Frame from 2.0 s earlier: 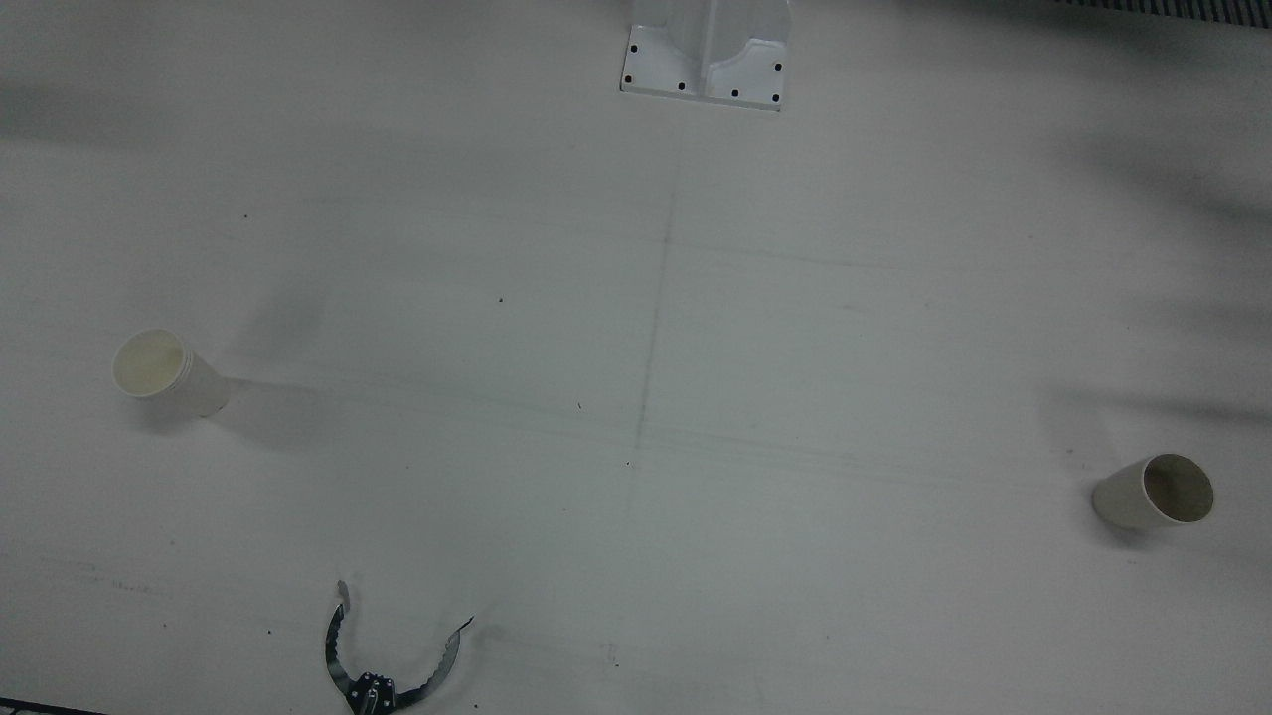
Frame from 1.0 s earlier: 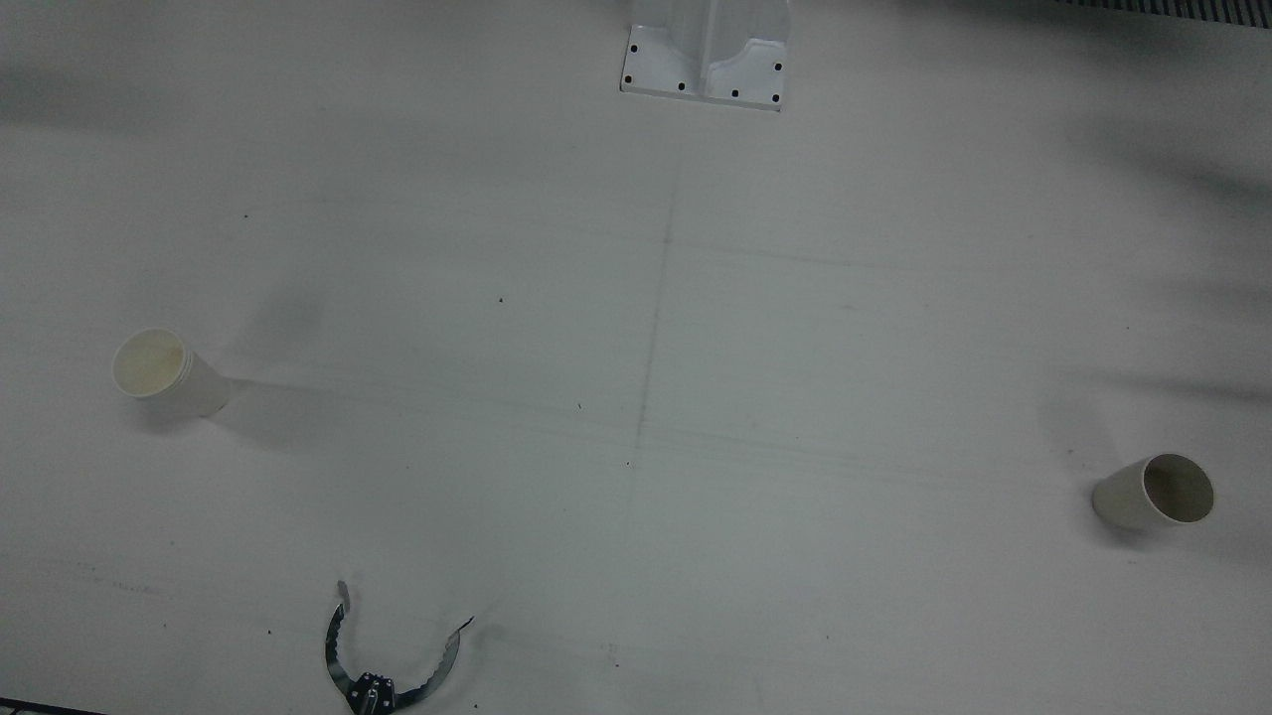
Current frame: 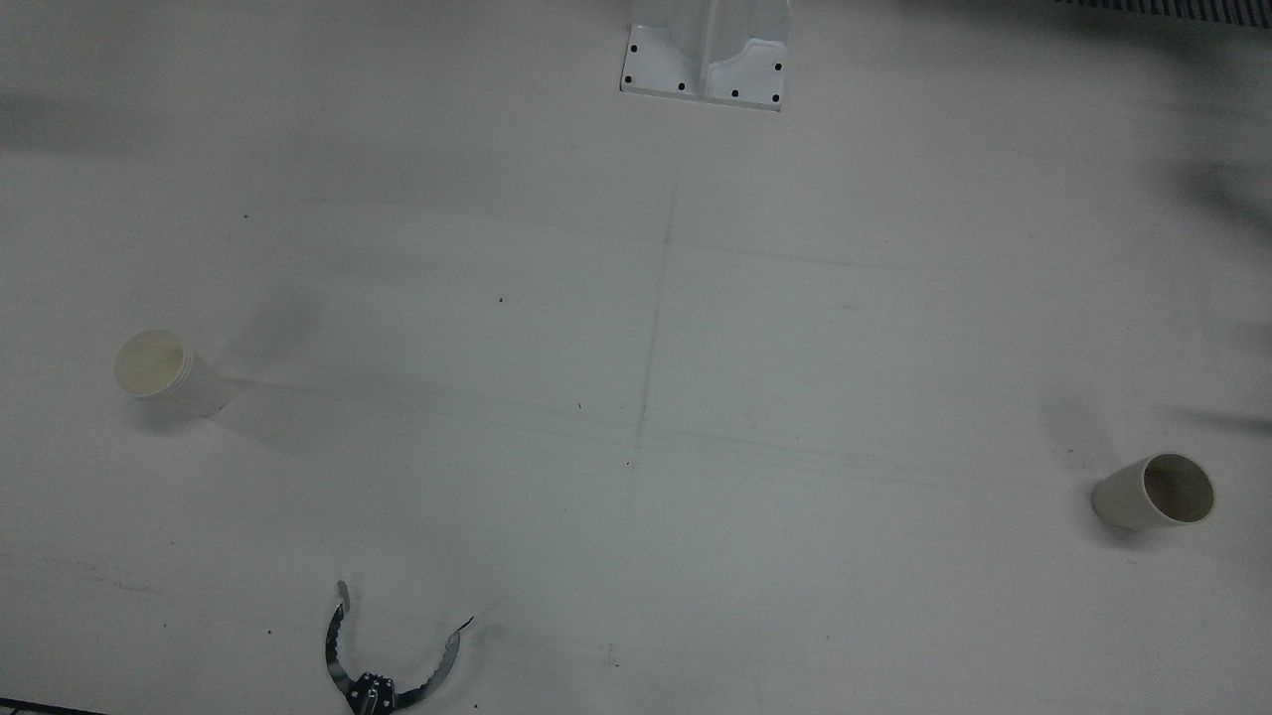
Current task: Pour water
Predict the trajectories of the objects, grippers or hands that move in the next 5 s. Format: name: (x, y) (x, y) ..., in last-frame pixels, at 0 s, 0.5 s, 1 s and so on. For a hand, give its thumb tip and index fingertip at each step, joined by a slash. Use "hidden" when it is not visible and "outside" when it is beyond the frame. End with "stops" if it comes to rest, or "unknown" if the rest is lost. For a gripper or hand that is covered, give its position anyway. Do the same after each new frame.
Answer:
right robot hand: outside (1218, 377)/(1270, 526) (1196, 393)/(1266, 538) (1163, 415)/(1256, 554) (1142, 415)/(1229, 558) (1126, 419)/(1204, 560) (1114, 427)/(1184, 561) (1103, 435)/(1163, 562) (1091, 445)/(1147, 558) (1092, 448)/(1146, 542) (1093, 451)/(1145, 525)

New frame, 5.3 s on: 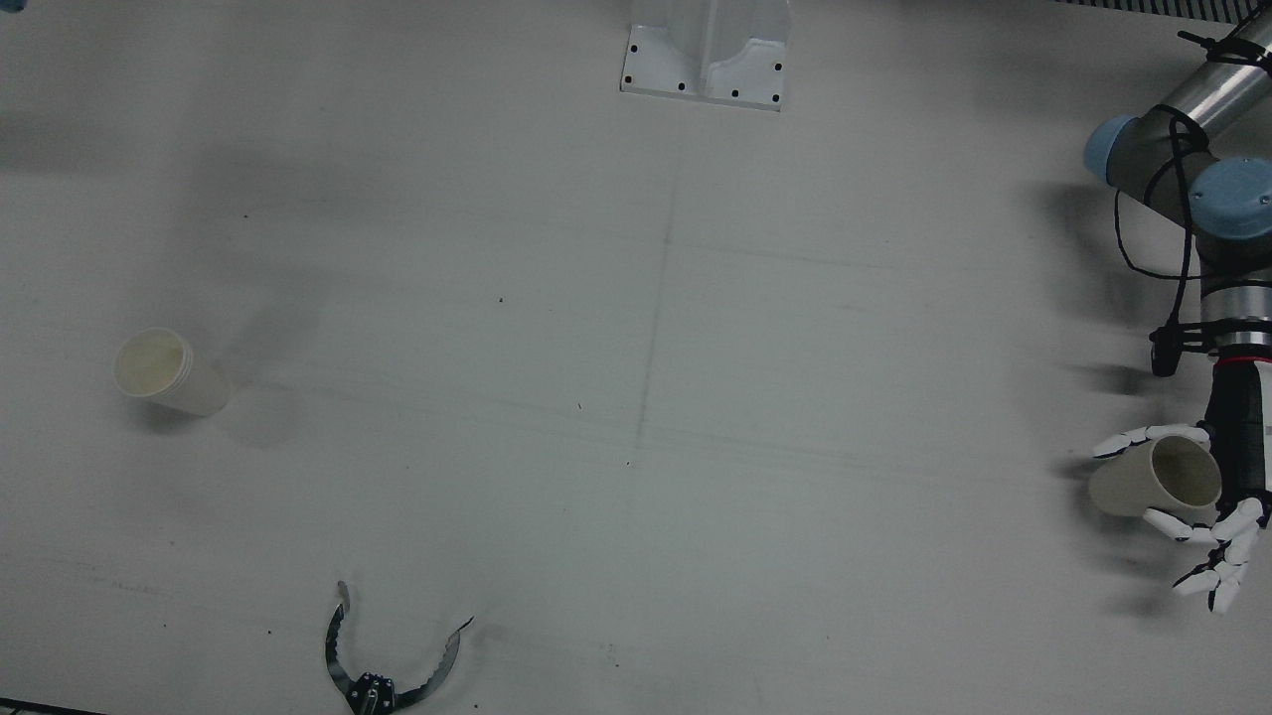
white paper cup: (169, 373) (168, 372) (167, 371) (167, 371) (167, 371) (167, 371) (167, 371) (167, 371) (169, 366) (170, 360) (145, 334)
beige paper cup: (1157, 477) (1134, 465) (1117, 458) (1108, 456) (1100, 453) (1098, 453) (1100, 453) (1101, 453) (1102, 452) (1103, 451) (1076, 442)
left robot hand: outside outside outside outside (79, 326)/(30, 425) (107, 326)/(62, 423) (146, 326)/(106, 421) (185, 326)/(151, 419) (199, 335)/(176, 406) (214, 343)/(201, 394) (197, 324)/(186, 367)
right robot hand: (1093, 453)/(1145, 514) (1083, 453)/(1113, 501) (1073, 452)/(1090, 491) (1064, 449)/(1079, 488) (1054, 446)/(1068, 485) (1052, 445)/(1066, 485) (1053, 446)/(1068, 485) (1053, 447)/(1069, 485) (1054, 446)/(1070, 483) (1055, 445)/(1071, 481) (1031, 435)/(1043, 472)

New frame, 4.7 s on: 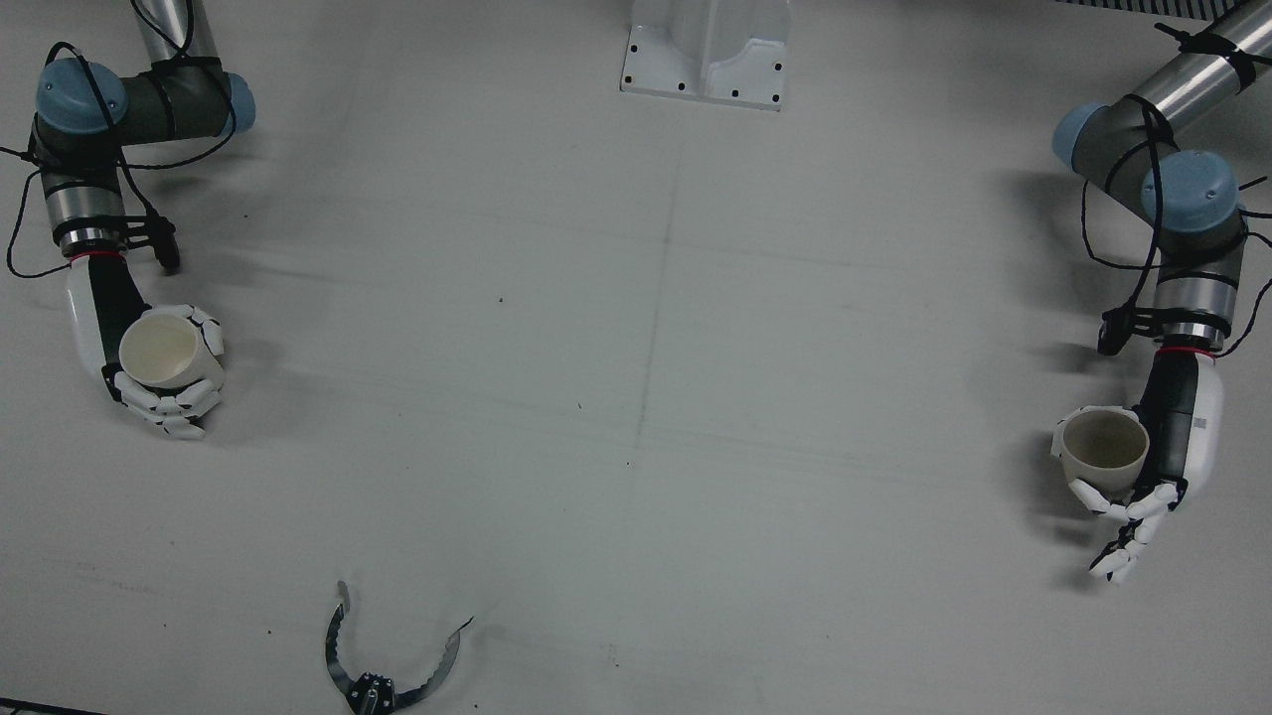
white paper cup: (171, 357) (120, 311) (69, 265) (31, 222) (173, 222) (315, 222) (412, 233) (478, 252) (494, 252) (407, 214) (320, 176)
beige paper cup: (1103, 451) (1050, 435) (997, 418) (942, 402) (858, 389) (773, 375) (709, 356) (661, 333) (633, 321) (647, 332) (660, 343)
left robot hand: (221, 348)/(213, 387) (175, 302)/(161, 348) (130, 257)/(110, 309) (96, 213)/(70, 273) (220, 197)/(195, 280) (344, 181)/(319, 287) (432, 186)/(405, 297) (494, 205)/(462, 309) (513, 208)/(473, 308) (441, 176)/(387, 276) (370, 144)/(301, 245)
right robot hand: (1055, 445)/(1071, 481) (1009, 426)/(1017, 463) (962, 407)/(963, 445) (913, 388)/(907, 428) (835, 376)/(823, 415) (756, 363)/(739, 403) (695, 345)/(675, 384) (647, 324)/(627, 361) (619, 312)/(598, 349) (634, 320)/(611, 360) (648, 329)/(623, 371)

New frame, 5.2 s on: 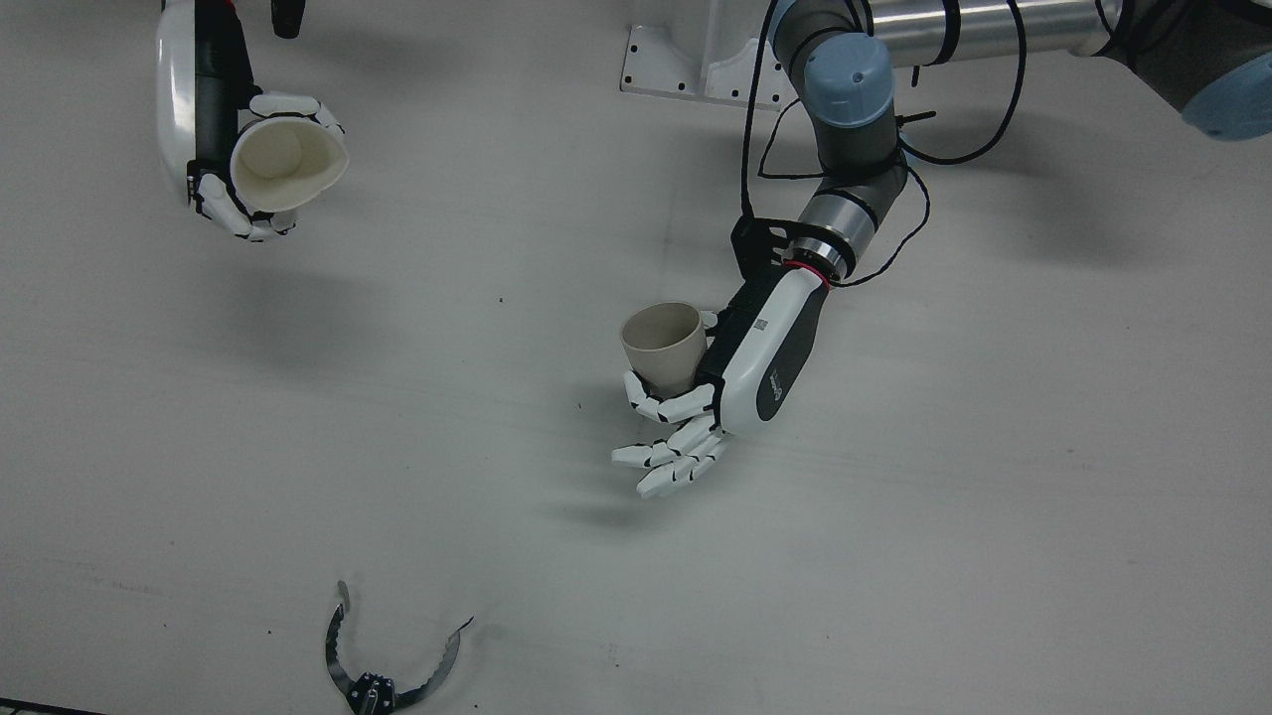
beige paper cup: (666, 348) (809, 384) (953, 420) (1096, 455) (1183, 479) (1179, 486) (1130, 518) (1081, 550) (1064, 566) (1073, 568) (1079, 570)
right robot hand: (654, 332)/(628, 375) (784, 370)/(773, 412) (914, 409)/(919, 449) (1045, 447)/(1067, 486) (1123, 468)/(1154, 512) (1120, 460)/(1144, 524) (1139, 438)/(1178, 559) (1158, 415)/(1213, 594) (1181, 408)/(1236, 610) (1208, 413)/(1250, 610) (1226, 417)/(1260, 610)

